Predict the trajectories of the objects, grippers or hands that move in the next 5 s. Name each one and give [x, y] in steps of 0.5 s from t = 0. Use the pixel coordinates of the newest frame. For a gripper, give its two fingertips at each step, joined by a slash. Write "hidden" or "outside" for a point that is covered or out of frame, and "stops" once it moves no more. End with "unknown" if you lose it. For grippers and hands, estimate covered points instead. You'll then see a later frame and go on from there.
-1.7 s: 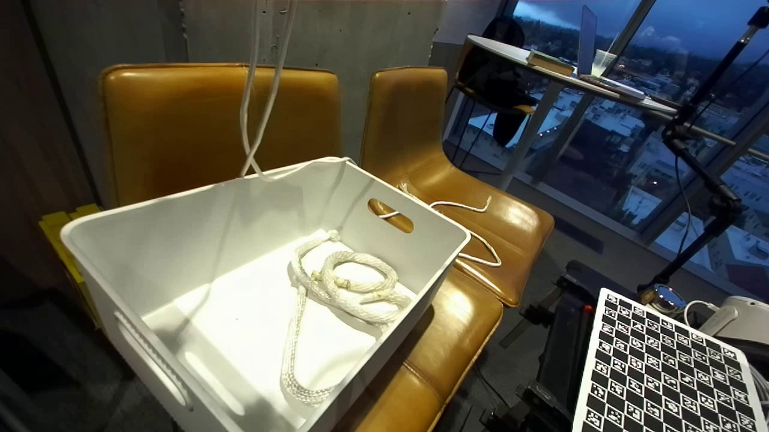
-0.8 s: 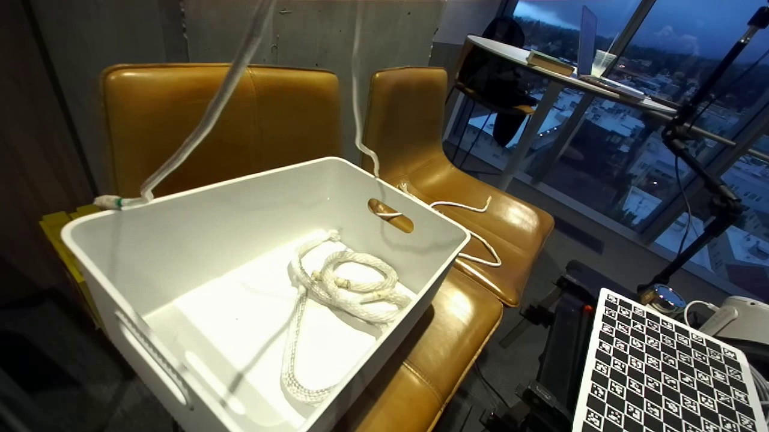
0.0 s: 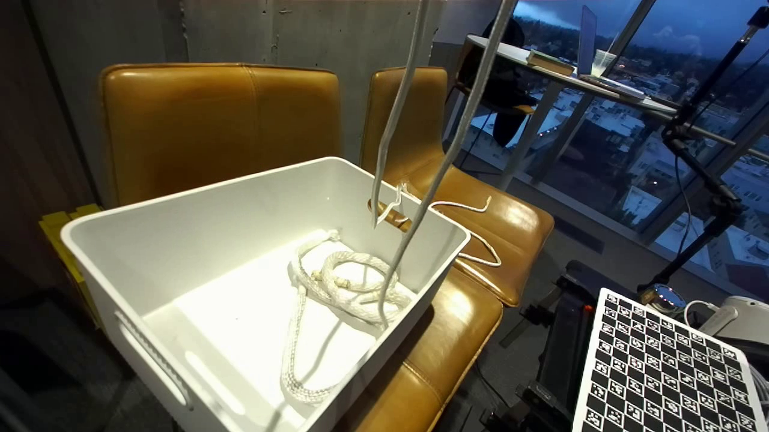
long white rope with green band: [415, 150] [382, 180] [337, 276] [330, 292] [330, 292] [330, 292] [328, 294] [324, 296] stops
gripper: outside outside [461, 50]/[446, 56] [486, 110]/[477, 132] [454, 137]/[459, 166] [416, 175]/[431, 211] [391, 162]/[411, 200] [388, 155]/[407, 192] [400, 146]/[422, 175] [402, 171]/[426, 197] [388, 200]/[412, 226]

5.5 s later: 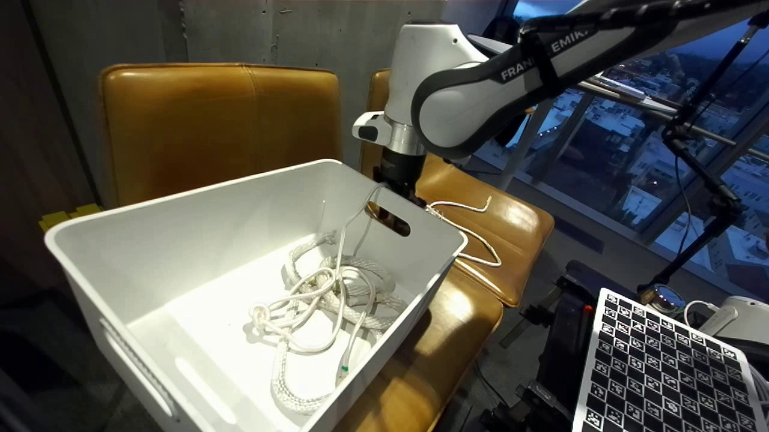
long white rope with green band: [322, 298] [325, 294] [330, 283] [337, 262] [345, 240] [334, 270] [323, 301] stops
gripper: [384, 218]/[397, 232] [401, 226]/[402, 227] [436, 178]/[437, 180] [437, 70]/[437, 72] [407, 97]/[407, 100] [419, 175]/[417, 194] [476, 153]/[468, 185] [517, 163]/[502, 184] [511, 203]/[493, 218] [500, 236]/[480, 251] [493, 246]/[478, 257]

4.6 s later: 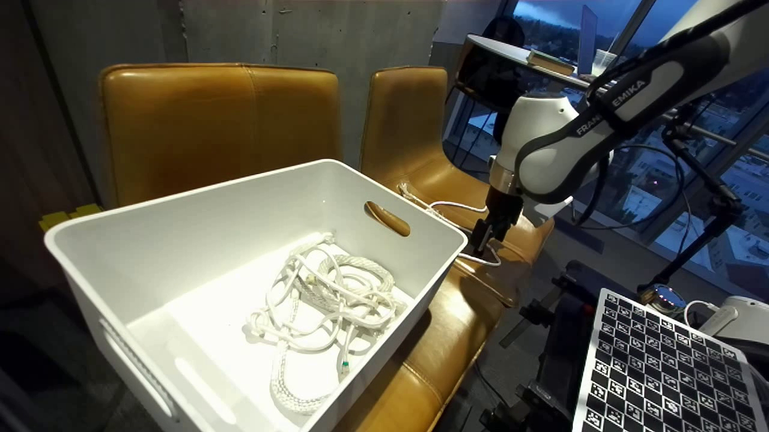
gripper: [498, 239]/[478, 255] [492, 245]/[479, 255] [488, 245]/[487, 245] [483, 238]/[483, 238] [468, 194]/[468, 194] [471, 112]/[471, 112] [488, 145]/[480, 151] [518, 187]/[499, 202] [503, 220]/[483, 238] [486, 231]/[465, 249] [483, 236]/[469, 247]

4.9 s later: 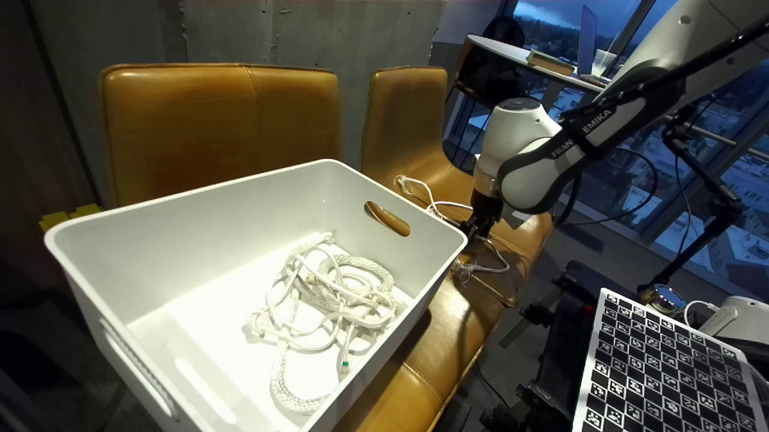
thin white rope with frayed ends: [459, 230] [462, 232] [465, 235] [465, 239] [448, 218] [417, 173] [384, 126] [382, 184] [348, 274] stops
gripper: [483, 235]/[467, 248] [483, 237]/[480, 240] [482, 237]/[482, 237] [460, 224]/[460, 224] [441, 182]/[441, 182] [426, 121]/[426, 121] [397, 52]/[397, 52] [395, 114]/[391, 117] [430, 137]/[409, 153] [480, 166]/[458, 182] [471, 191]/[448, 203]

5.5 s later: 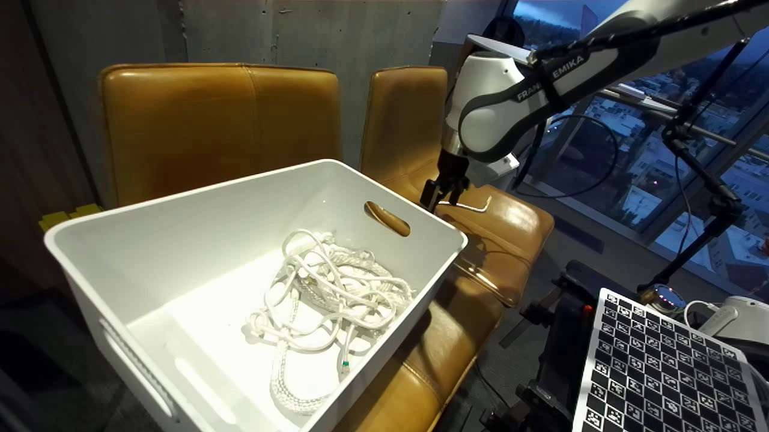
short white rope: [452, 209] [452, 209] [455, 210] [436, 208] [408, 192] [370, 152] [333, 184] [341, 258] [365, 253] [361, 263] [353, 280]
gripper: [452, 203]/[430, 216] [443, 219]/[431, 226] [442, 219]/[441, 220] [432, 209]/[431, 210] [410, 176]/[408, 178] [375, 124]/[372, 126] [344, 120]/[340, 125] [401, 160]/[398, 163] [412, 176]/[410, 179] [404, 182]/[402, 185] [411, 167]/[394, 195]

